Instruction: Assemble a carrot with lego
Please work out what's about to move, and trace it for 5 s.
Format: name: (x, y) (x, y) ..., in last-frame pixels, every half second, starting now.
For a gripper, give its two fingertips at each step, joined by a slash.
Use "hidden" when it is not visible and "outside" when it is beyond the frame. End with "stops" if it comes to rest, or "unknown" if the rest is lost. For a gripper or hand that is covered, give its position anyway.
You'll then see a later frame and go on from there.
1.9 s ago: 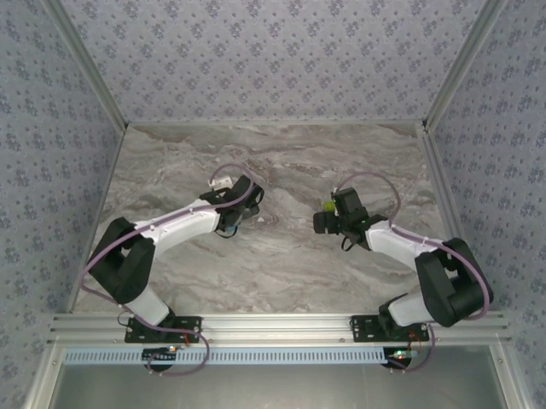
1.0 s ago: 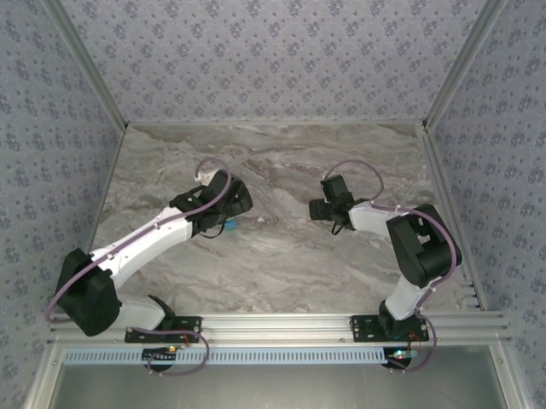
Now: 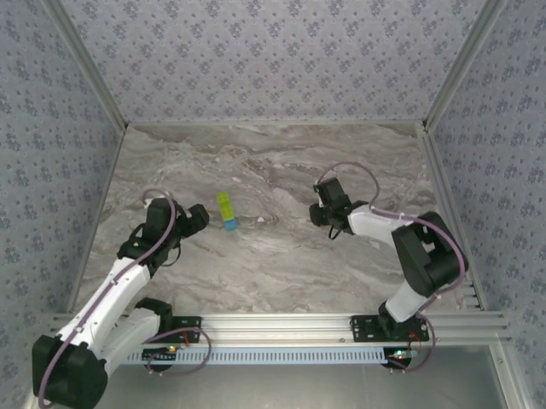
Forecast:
lime green lego brick: hidden (261, 228) (231, 234) (223, 233) hidden hidden hidden hidden hidden hidden hidden
robot's left gripper: (175, 225)/(200, 212) (145, 230)/(167, 209) (143, 233)/(163, 210) (145, 233)/(165, 211) (146, 233)/(166, 211) (146, 233)/(166, 211) (150, 229)/(170, 208) (162, 221)/(181, 203) (186, 196)/(201, 191) (214, 206)/(235, 211) (209, 207)/(233, 216)
robot's right gripper: (315, 212)/(323, 211) (259, 234)/(266, 228) (223, 242)/(230, 236) (218, 237)/(225, 232) (223, 232)/(230, 227) (234, 233)/(241, 228) (242, 228)/(250, 224) (266, 228)/(274, 224) (278, 222)/(286, 218) (283, 222)/(291, 219) (287, 225)/(295, 222)

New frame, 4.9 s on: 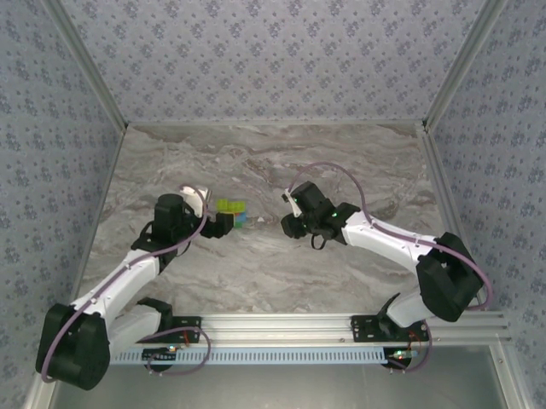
lime green lego brick: hidden hidden hidden (283, 227) (282, 223) (281, 219) (292, 221) (285, 210) (279, 206) (275, 208) (272, 207)
robot's left gripper: (208, 207)/(232, 214) (215, 203)/(237, 218) (217, 200)/(238, 217) (198, 188)/(225, 203) (233, 200)/(252, 222) (241, 211)/(258, 236) (246, 192)/(262, 195) (270, 219)/(279, 206) (272, 219)/(278, 207) (273, 216)/(275, 211) (271, 214)/(273, 209)
robot's right gripper: (286, 224)/(294, 221) (290, 227)/(297, 224) (290, 226)/(298, 223) (279, 235)/(285, 230) (263, 220)/(266, 218) (270, 227)/(272, 226) (291, 226)/(296, 219) (284, 217)/(289, 209) (276, 213)/(280, 204) (271, 219)/(275, 210) (266, 220)/(273, 204)

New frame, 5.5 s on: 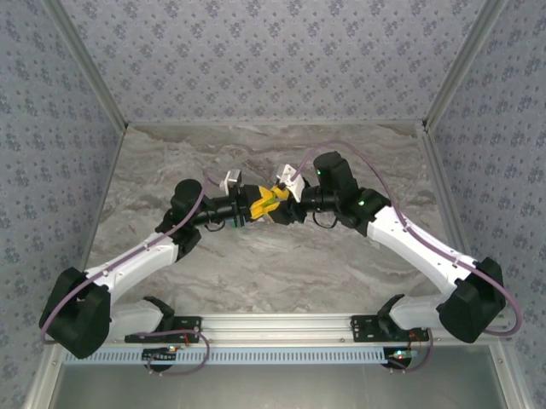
robot's left gripper: (272, 202)/(271, 197) (272, 200)/(271, 195) (271, 202)/(271, 196) (256, 202)/(257, 185) (206, 208)/(224, 205) (205, 209)/(226, 218) (216, 198)/(235, 212) (222, 195)/(239, 211) (226, 200)/(241, 215) (228, 199)/(242, 214) (231, 205)/(244, 218)
robot's right gripper: (264, 209)/(270, 195) (264, 205)/(268, 191) (263, 204)/(265, 195) (264, 208)/(266, 199) (268, 209)/(270, 201) (269, 212)/(271, 204) (270, 213)/(273, 205) stops

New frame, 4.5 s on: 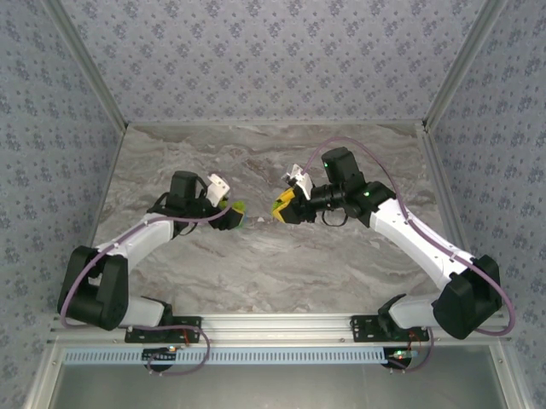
lime green lego brick: (279, 206) (279, 206) (279, 206) (279, 206) (279, 206) (279, 206) (280, 203) (278, 206) (275, 212) (271, 219) (270, 221)
multicoloured lego stack: (234, 212) (234, 212) (234, 213) (234, 213) (237, 216) (239, 218) (258, 234) (267, 242) stops
robot's left gripper: (228, 199)/(242, 214) (231, 205)/(244, 218) (232, 207)/(242, 217) (235, 208)/(244, 217) (236, 209)/(245, 219) (237, 211)/(243, 217) (259, 223)/(261, 229) (267, 239)/(266, 244) stops
robot's right gripper: (274, 212)/(277, 205) (274, 213)/(276, 205) (274, 213)/(276, 205) (274, 213)/(276, 205) (274, 213)/(276, 206) (274, 213)/(276, 206) (278, 213)/(280, 207) (277, 214)/(279, 208) (270, 222)/(271, 216) (268, 224)/(269, 218) (268, 228)/(269, 223)

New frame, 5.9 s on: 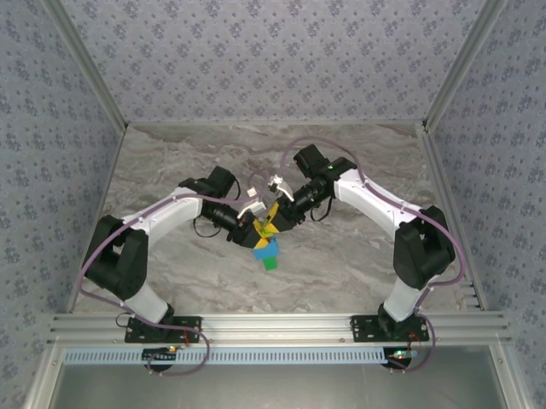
lime green lego brick: (268, 225) (268, 225) (268, 225) (269, 223) (269, 216) (266, 206) (267, 202) (270, 205) (270, 209) (270, 210) (260, 201)
multicoloured lego stack: (265, 246) (265, 246) (264, 246) (264, 243) (262, 235) (257, 223) (256, 214) (260, 216) (260, 219) (260, 219) (255, 215)
robot's left gripper: (266, 239)/(266, 244) (265, 238)/(265, 244) (265, 238)/(265, 243) (265, 238)/(265, 243) (265, 229)/(266, 235) (256, 215)/(260, 222) (255, 204)/(259, 211) (258, 210)/(262, 218) (259, 214)/(263, 221) (256, 209)/(264, 224) (248, 197)/(258, 212)
robot's right gripper: (267, 229)/(268, 224) (268, 231)/(268, 225) (269, 230)/(268, 225) (268, 230)/(268, 224) (273, 240)/(277, 222) (296, 209)/(315, 188) (298, 209)/(317, 191) (296, 209)/(315, 191) (295, 210)/(313, 193) stops

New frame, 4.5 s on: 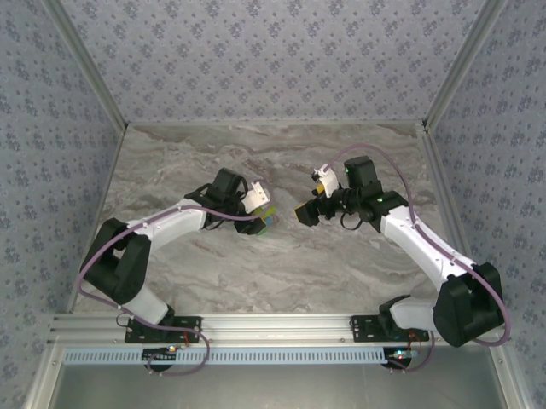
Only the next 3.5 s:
lime green lego brick: (270, 210) (260, 201) hidden (233, 196) stops
multicoloured lego stack: (260, 219) (255, 215) (241, 212) stops
robot's left gripper: (256, 209)/(264, 223) (248, 197)/(258, 212) (241, 187)/(252, 202) (186, 181)/(205, 187) (153, 194)/(182, 192) (159, 196)/(187, 194) stops
robot's right gripper: (294, 210)/(312, 194) (293, 211)/(310, 195) (292, 213)/(309, 197) (324, 204)/(353, 195) (375, 210)/(406, 215) (369, 200)/(399, 203) (368, 199)/(398, 202) (364, 194)/(394, 196)

